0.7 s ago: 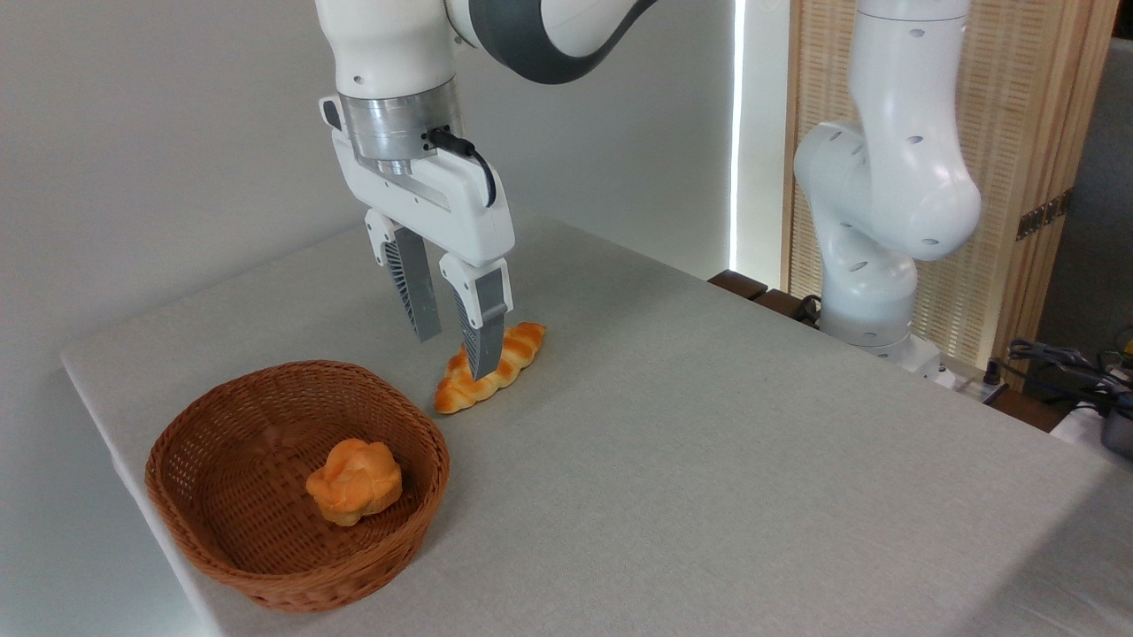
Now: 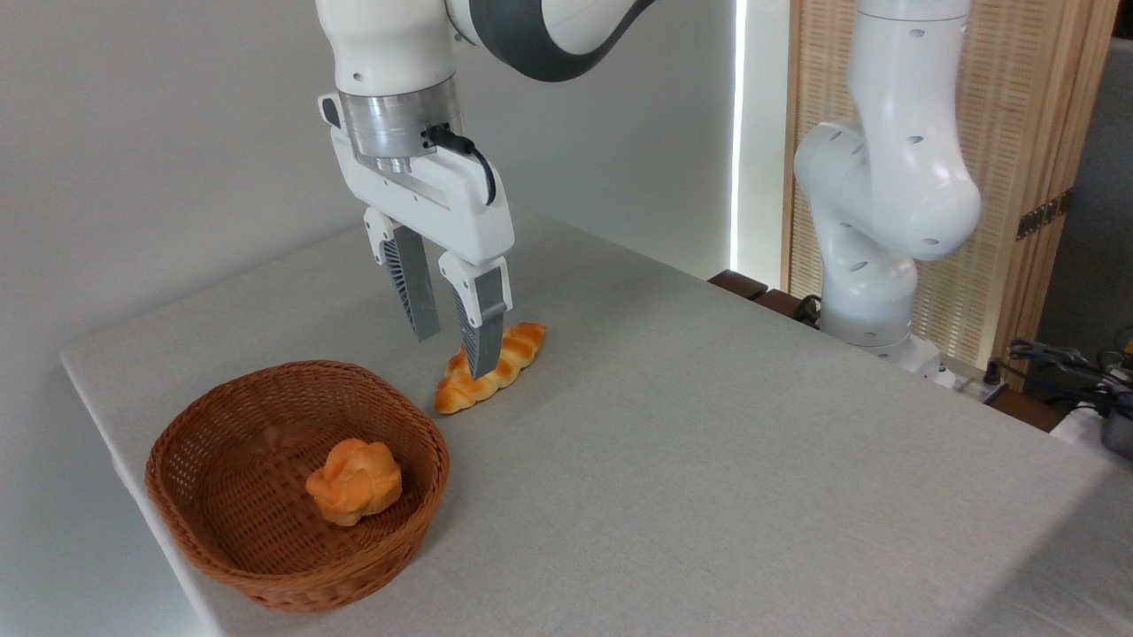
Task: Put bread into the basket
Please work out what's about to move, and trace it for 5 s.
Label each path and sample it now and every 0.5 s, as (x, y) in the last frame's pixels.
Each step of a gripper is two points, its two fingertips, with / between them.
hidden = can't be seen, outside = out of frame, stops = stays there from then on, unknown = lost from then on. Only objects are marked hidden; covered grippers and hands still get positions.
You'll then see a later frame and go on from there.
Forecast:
long golden croissant: (490, 368) (490, 368) (490, 368) (490, 368) (490, 368) (490, 368) (487, 364) (478, 352) stops
robot gripper: (428, 338)/(485, 373) (428, 338)/(485, 373) (428, 338)/(485, 373) (428, 338)/(485, 373) (428, 339)/(480, 375) (438, 340)/(485, 378) (456, 345)/(498, 381) (460, 352)/(499, 387) (460, 356)/(490, 384) (458, 350)/(484, 374) (456, 345)/(477, 363)

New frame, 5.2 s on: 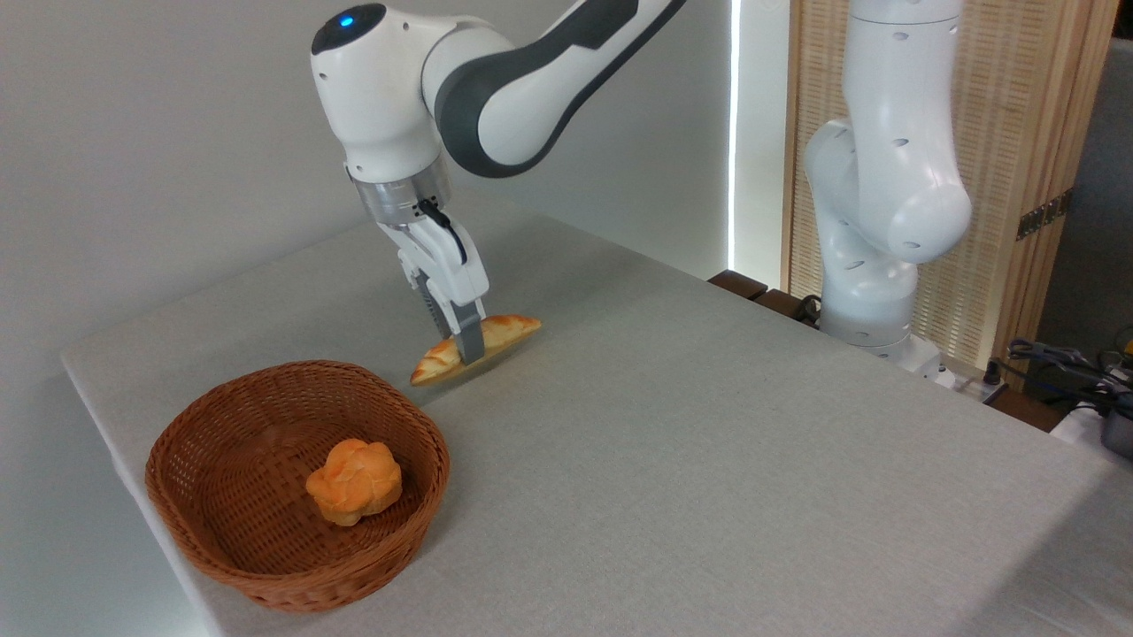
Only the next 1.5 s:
long golden croissant: (475, 349) (395, 345) (315, 412) (283, 458)
robot gripper: (455, 343)/(475, 359) (374, 338)/(400, 357) (310, 360)/(340, 384) (331, 361)/(375, 398)

